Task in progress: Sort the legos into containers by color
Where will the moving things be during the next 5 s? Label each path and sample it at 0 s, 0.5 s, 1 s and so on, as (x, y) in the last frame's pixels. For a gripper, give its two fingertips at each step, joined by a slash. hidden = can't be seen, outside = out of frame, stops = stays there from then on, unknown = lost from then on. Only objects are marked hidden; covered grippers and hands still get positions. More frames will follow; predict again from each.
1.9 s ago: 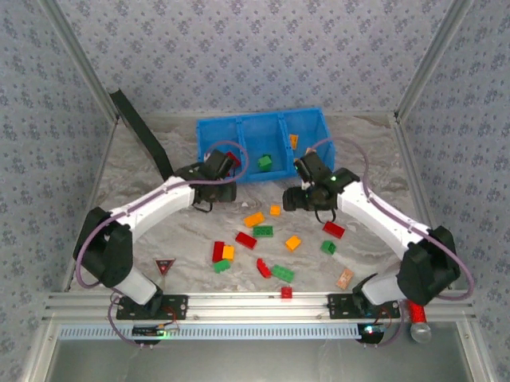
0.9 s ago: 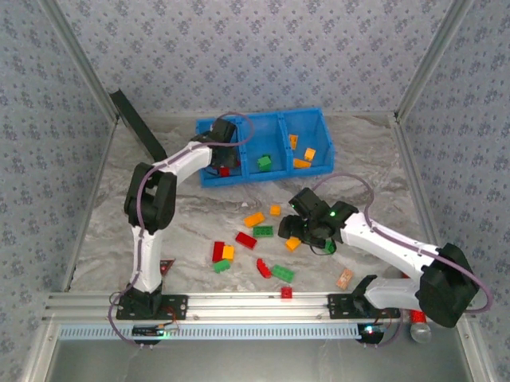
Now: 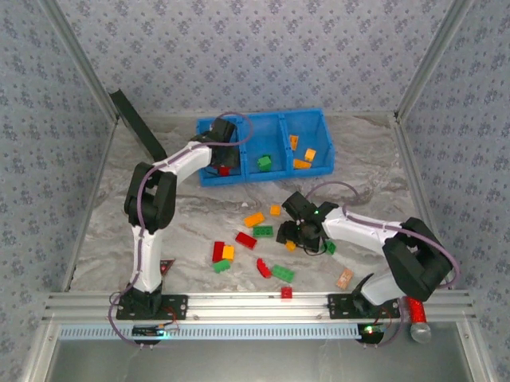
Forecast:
orange square lego brick: (291, 244) (298, 247) hidden hidden hidden (303, 162) (303, 162) hidden hidden hidden (303, 161)
robot's left gripper: (213, 161)/(232, 160) (211, 153)/(233, 153) (203, 136)/(227, 136) (199, 199)/(224, 201) (218, 224)/(241, 231) (238, 231)/(259, 243) (238, 234)/(257, 246) (240, 232)/(254, 241) (215, 179)/(232, 183) (214, 140)/(230, 141) (218, 140)/(233, 139)
robot's right gripper: (283, 240)/(304, 246) (291, 243)/(303, 247) (297, 214)/(306, 216) (321, 151)/(330, 152) (308, 148)/(316, 148) (304, 155)/(316, 155) (299, 153)/(315, 152) (291, 168)/(311, 164) (273, 203)/(285, 185) (261, 246)/(261, 221) (260, 247)/(260, 224)

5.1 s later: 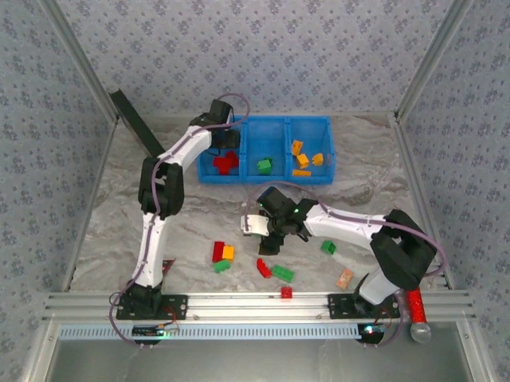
long green lego brick: hidden hidden (261, 231) (263, 227) (269, 210) (287, 158) (258, 146) (256, 153) (255, 156) stops
robot's left gripper: (219, 143)/(234, 142) (219, 146)/(233, 145) (216, 145)/(235, 144) (213, 128)/(233, 126) (204, 120)/(226, 119) (191, 177)/(214, 178) (204, 229)/(225, 235) (214, 262)/(230, 274) (215, 259)/(230, 271) (219, 262)/(231, 271) (220, 267)/(229, 273)
robot's right gripper: (260, 248)/(260, 225) (262, 247)/(263, 226) (262, 244)/(263, 226) (261, 239)/(262, 228) (268, 214)/(270, 208) (282, 160)/(285, 155) (256, 149)/(258, 144) (255, 157)/(257, 153) (254, 163)/(259, 155) (257, 158)/(262, 149) (267, 149)/(274, 139)

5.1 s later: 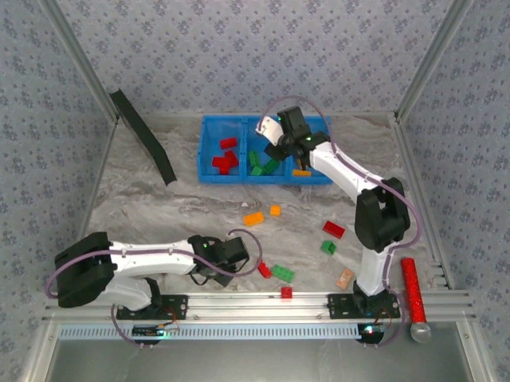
small green lego brick: hidden hidden (258, 189) hidden hidden hidden hidden (270, 159) stops
robot's left gripper: (222, 269)/(228, 273) (233, 254)/(239, 258) (259, 180)/(265, 184) (263, 144)/(269, 146) (264, 152)/(269, 153) (264, 158)/(269, 159) (262, 156)/(272, 158) (258, 144)/(270, 147) (238, 143)/(253, 146) (222, 178)/(239, 185) (223, 216)/(239, 224)
robot's right gripper: (270, 148)/(278, 137) (293, 157)/(317, 143) (304, 200)/(329, 198) (295, 206)/(318, 207) (279, 208)/(301, 207) (267, 209)/(288, 208) (268, 211)/(286, 209) (273, 210)/(285, 209) (283, 203)/(290, 202) (311, 162)/(318, 162) (301, 154)/(310, 153)

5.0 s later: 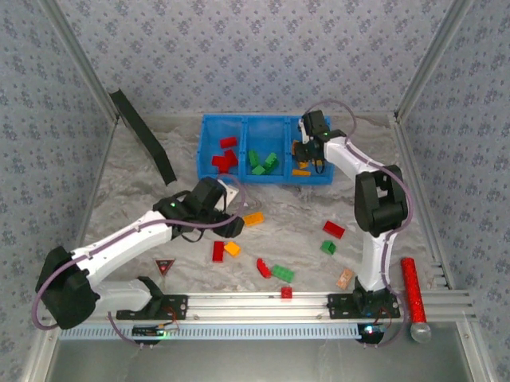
red rectangular lego brick: (218, 251) (218, 251) (218, 251) (218, 238) (217, 221) (218, 189) (220, 135) hidden hidden hidden (227, 147)
robot's left gripper: (222, 216)/(239, 225) (208, 236)/(226, 241) (203, 256)/(222, 260) (208, 256)/(224, 259) (210, 256)/(218, 257) (207, 180)/(216, 181) (215, 144)/(222, 145) (220, 149)/(227, 150) (218, 152)/(231, 152) (215, 132)/(230, 133) (204, 119)/(222, 121)
robot's right gripper: (301, 154)/(310, 153) (301, 155)/(313, 153) (301, 149)/(317, 147) (304, 149)/(322, 146) (313, 164)/(333, 159) (314, 207)/(333, 202) (288, 222)/(307, 213) (261, 236)/(279, 223) (240, 235)/(257, 222) (228, 249)/(243, 232) (222, 259)/(234, 240)

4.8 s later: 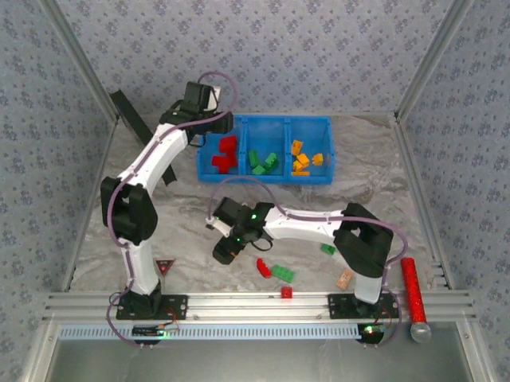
orange square lego brick: (232, 249) hidden hidden hidden hidden hidden hidden hidden (304, 154) stops
narrow red lego brick: (264, 268) (264, 268) (264, 268) (264, 268) (264, 268) (264, 268) (264, 268) (264, 268) (264, 269) (260, 268) (242, 235)
robot's left gripper: (211, 120)/(228, 121) (186, 137)/(207, 139) (159, 158)/(191, 162) (158, 181)/(190, 183) (191, 211)/(220, 211) (217, 244)/(243, 240) (236, 257)/(259, 251) (248, 263)/(267, 257) (257, 267)/(269, 263) (262, 269)/(268, 267) (242, 234)/(247, 232)
robot's right gripper: (220, 255)/(234, 237) (225, 256)/(235, 241) (236, 243)/(242, 236) (278, 173)/(285, 169) (301, 144)/(309, 142) (299, 152)/(307, 150) (299, 151)/(311, 148) (297, 150)/(311, 146) (296, 148)/(311, 144) (296, 145)/(311, 140) (293, 140)/(309, 135)

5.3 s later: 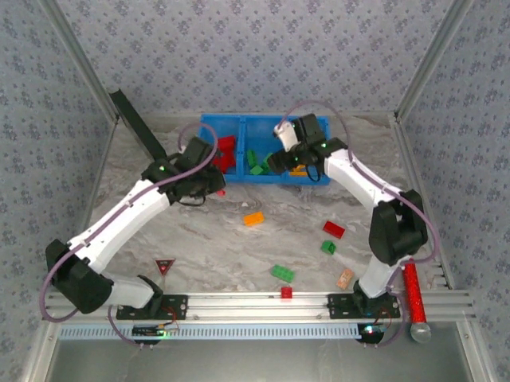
narrow red lego brick: (218, 187) (215, 150) (221, 148) (226, 147) stops
long orange lego brick: (253, 219) (253, 219) (253, 219) (253, 219) (266, 198) (281, 172) (291, 156) hidden hidden hidden hidden
robot's left gripper: (214, 184)/(219, 182) (211, 147)/(215, 146) (221, 140)/(226, 139) (220, 143)/(232, 138) (217, 131)/(231, 127) (192, 142)/(209, 138) (204, 204)/(222, 202) (231, 255)/(250, 254) (249, 268)/(269, 270) (260, 278)/(282, 280) (271, 285)/(293, 288)
robot's right gripper: (272, 162)/(290, 151) (250, 210)/(253, 186) (253, 228)/(252, 204) (256, 231)/(254, 210) (256, 229)/(255, 222) (268, 192)/(270, 185) (295, 148)/(300, 143) (303, 141)/(309, 136) (300, 142)/(312, 133) (300, 142)/(318, 131) (303, 157)/(323, 148)

